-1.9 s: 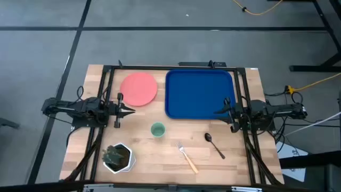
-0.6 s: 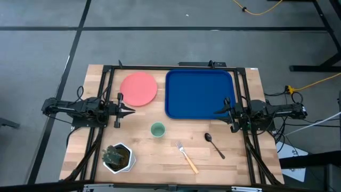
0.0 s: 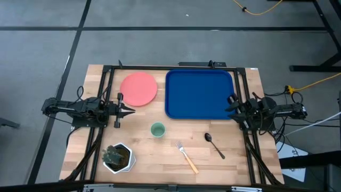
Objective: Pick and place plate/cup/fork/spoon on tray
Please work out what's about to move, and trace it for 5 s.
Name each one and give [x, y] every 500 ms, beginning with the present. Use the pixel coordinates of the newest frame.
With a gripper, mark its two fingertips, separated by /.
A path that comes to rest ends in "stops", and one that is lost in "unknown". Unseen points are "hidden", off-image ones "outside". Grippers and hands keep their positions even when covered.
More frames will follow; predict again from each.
robot's right gripper: [228, 115]/[226, 110] [241, 123]/[240, 117] [234, 112]/[233, 106] [263, 119]/[259, 113] [221, 136]/[221, 132] [216, 152]/[218, 148] [214, 149]/[216, 146] [215, 147]/[217, 144] [215, 147]/[217, 145] [212, 146]/[212, 146] [204, 123]/[204, 123]

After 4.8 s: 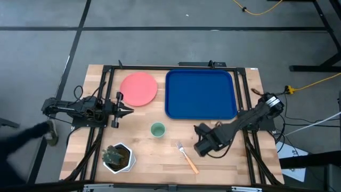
robot's right gripper: [207, 138]/[207, 138] [205, 96]/[205, 96] [215, 90]/[215, 90] [220, 98]/[220, 98] [223, 98]/[223, 98] [223, 97]/[223, 97] [223, 98]/[223, 98] [221, 98]/[221, 98] [222, 97]/[223, 97] [222, 97]/[223, 97] [214, 102]/[216, 102]

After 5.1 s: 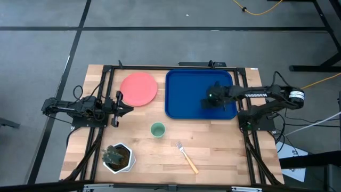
robot's left gripper: [134, 108]/[134, 109] [134, 108]/[134, 109] [134, 107]/[134, 108] [134, 112]/[134, 113] [132, 117]/[132, 118] stops
robot's right gripper: [209, 105]/[210, 104] [185, 117]/[186, 116] [177, 140]/[176, 138] [156, 161]/[156, 159] [175, 160]/[176, 159] [187, 158]/[189, 158] [179, 171]/[180, 170] [175, 172]/[177, 171] [177, 170]/[180, 168] [173, 171]/[176, 170] [186, 164]/[189, 163]

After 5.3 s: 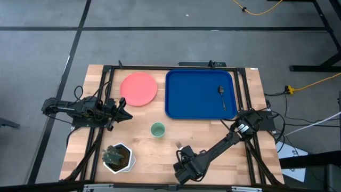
fork with wooden handle: [188, 157] [188, 157] [188, 157] [187, 139] [196, 112] [215, 101] stops
robot's right gripper: [187, 162]/[190, 160] [187, 162]/[190, 161] [188, 163]/[190, 162] [188, 142]/[190, 141] [195, 105]/[197, 104] [213, 106]/[214, 106] [215, 103]/[216, 103] [215, 103]/[217, 103] [204, 100]/[207, 100] [172, 101]/[172, 99] [181, 139]/[179, 136]

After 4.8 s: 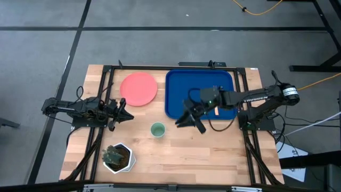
robot's left gripper: [134, 117]/[133, 118] [131, 110]/[131, 111] [130, 106]/[130, 107] [130, 106]/[130, 107] [130, 105]/[130, 106] [113, 91]/[113, 93] [123, 77]/[123, 78] [132, 86]/[132, 87] [130, 90]/[130, 91] [132, 98]/[133, 99] [137, 103]/[137, 104]
robot's right gripper: [177, 128]/[176, 125] [190, 138]/[189, 135] [208, 129]/[206, 126] [212, 125]/[211, 121] [210, 123]/[209, 120] stops

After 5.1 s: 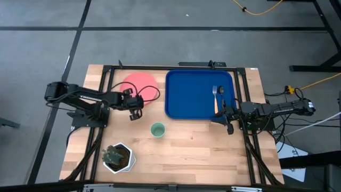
pink plate: [139, 89] [139, 89] [139, 89] [139, 89] [139, 89] [139, 89] [139, 89] [142, 87] [151, 85] [177, 88] [188, 93]
robot's left gripper: [138, 104]/[138, 105] [139, 106]/[139, 107] [141, 109]/[142, 112] [144, 108]/[144, 112] [140, 102]/[141, 106] [138, 104]/[139, 108] [138, 103]/[139, 107] [137, 100]/[138, 103] [150, 97]/[150, 97] [173, 100]/[173, 100] [182, 105]/[182, 105]
robot's right gripper: [211, 121]/[210, 117] [211, 121]/[210, 118] [211, 121]/[210, 118] [211, 121]/[210, 118] [211, 121]/[210, 118] [211, 121]/[210, 118] [211, 121]/[210, 118] [211, 121]/[210, 118] [211, 121]/[210, 118] [212, 122]/[211, 119] [216, 126]/[214, 123]

